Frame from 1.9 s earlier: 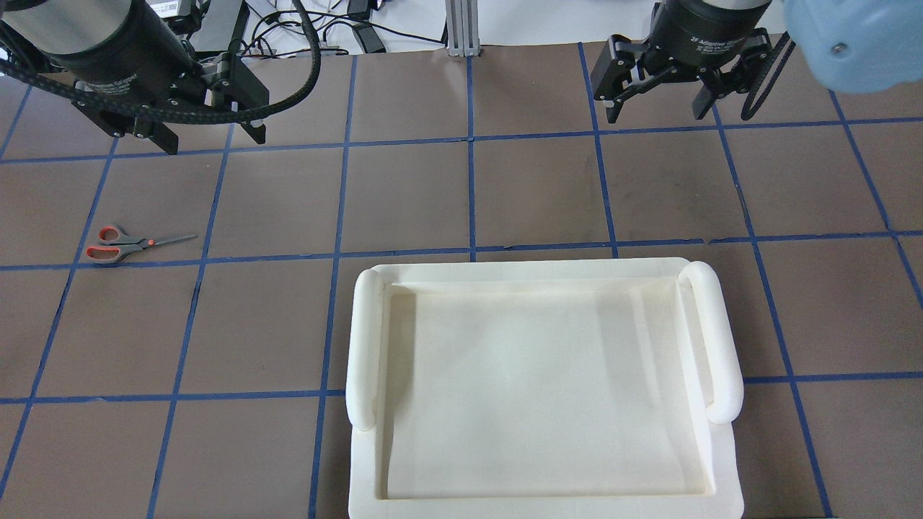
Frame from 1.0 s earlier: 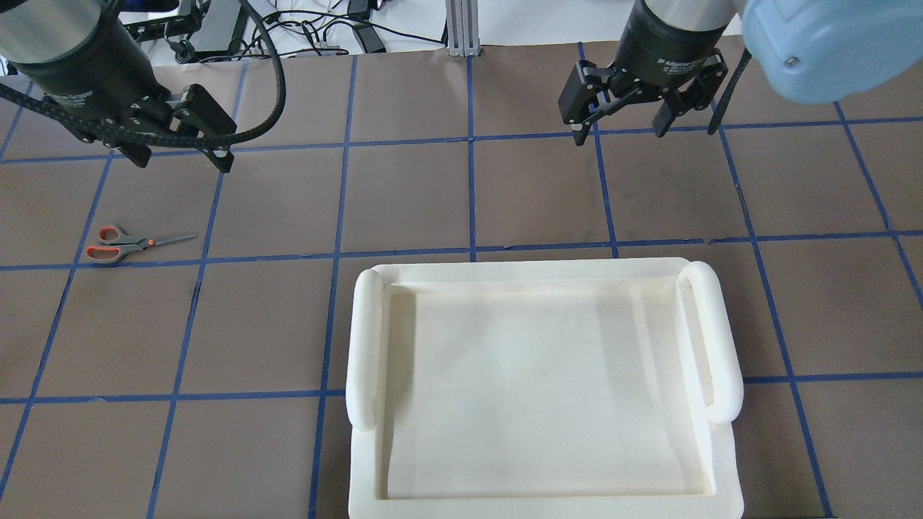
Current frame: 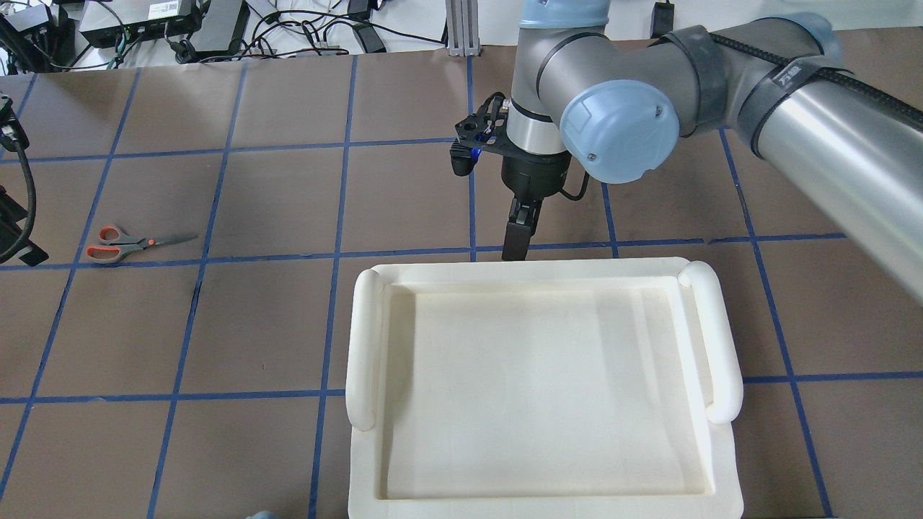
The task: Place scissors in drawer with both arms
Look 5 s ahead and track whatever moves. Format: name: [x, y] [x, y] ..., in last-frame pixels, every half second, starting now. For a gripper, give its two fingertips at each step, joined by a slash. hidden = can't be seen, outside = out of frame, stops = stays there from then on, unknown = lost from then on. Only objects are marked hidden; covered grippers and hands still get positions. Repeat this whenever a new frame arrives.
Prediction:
wooden drawer with white handle: hidden hidden hidden hidden hidden hidden [514, 322] [511, 297] [512, 277] [513, 268] [512, 265]
robot's left gripper: [24, 222]/[43, 260] [46, 235]/[39, 277] [81, 223]/[71, 265] [106, 213]/[96, 255] [125, 213]/[116, 253] [133, 216]/[125, 255] [137, 218]/[128, 257] [140, 220]/[131, 257] [141, 224]/[133, 256] [140, 231]/[136, 250] [140, 233]/[136, 248]
robot's right gripper: [515, 267]/[529, 223] [535, 273]/[531, 228] [525, 282]/[519, 237] [519, 282]/[514, 238] [517, 277]/[512, 234] [510, 257]/[507, 224] [509, 242]/[506, 213] [502, 218]/[499, 189] [507, 197]/[505, 168] [507, 190]/[505, 161] [506, 187]/[503, 158]

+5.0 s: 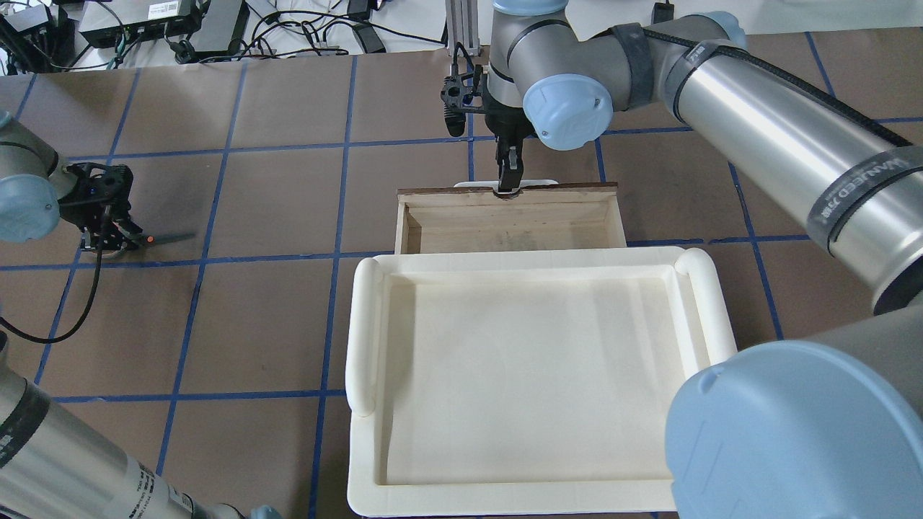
orange-handled scissors: [134, 241] [134, 241] [134, 241] [134, 241] [134, 241] [134, 241] [134, 241] [134, 241] [132, 239] [128, 227] [155, 207]
robot's left gripper: [140, 233]/[136, 248] [138, 233]/[135, 247] [134, 228]/[131, 239] [130, 232]/[129, 232] [135, 230]/[131, 245] [138, 224]/[130, 255] [141, 226]/[133, 256] [143, 232]/[137, 253] [141, 234]/[137, 248] [136, 222]/[131, 236] [161, 202]/[155, 217]
robot's right gripper: [506, 187]/[503, 158] [505, 186]/[502, 157] [504, 182]/[500, 138] [503, 182]/[500, 137] [503, 179]/[500, 142] [503, 175]/[501, 146] [511, 159]/[511, 110] [557, 128]/[586, 78] [607, 120]/[670, 85] [608, 121]/[687, 111] [600, 130]/[679, 124]

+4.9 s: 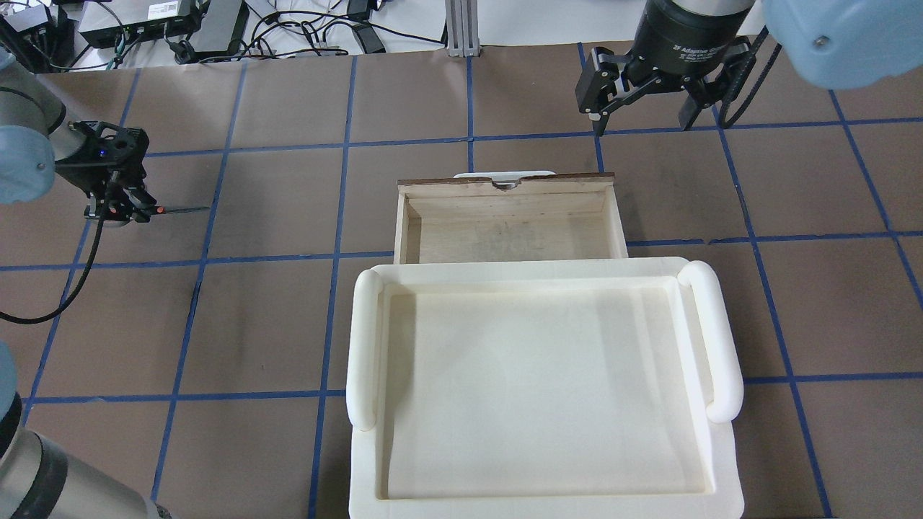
orange-handled scissors: [146, 211] [182, 199] [255, 199] [333, 213] [394, 229] [429, 234] [463, 243] [477, 252] stops
robot's left gripper: [152, 205]/[147, 220] [186, 194]/[181, 210] [257, 187]/[254, 205] [350, 206]/[349, 225] [404, 224]/[405, 243] [449, 231]/[452, 250] [472, 245]/[476, 263] [476, 253]/[481, 271] stops

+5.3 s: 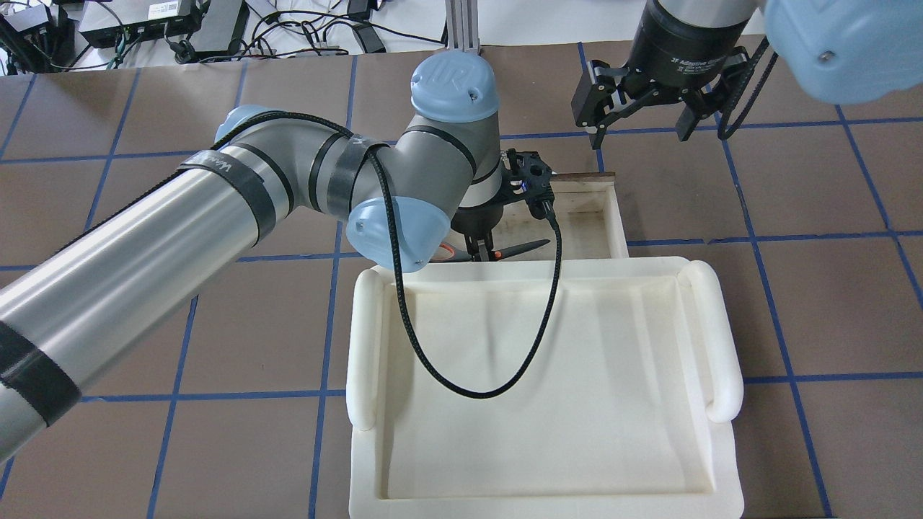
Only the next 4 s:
robot's left gripper: [477, 244]/[486, 276] [472, 218]/[486, 270] [412, 169]/[435, 223] [302, 121]/[348, 166] [207, 150]/[276, 165] [199, 175]/[276, 166] stops

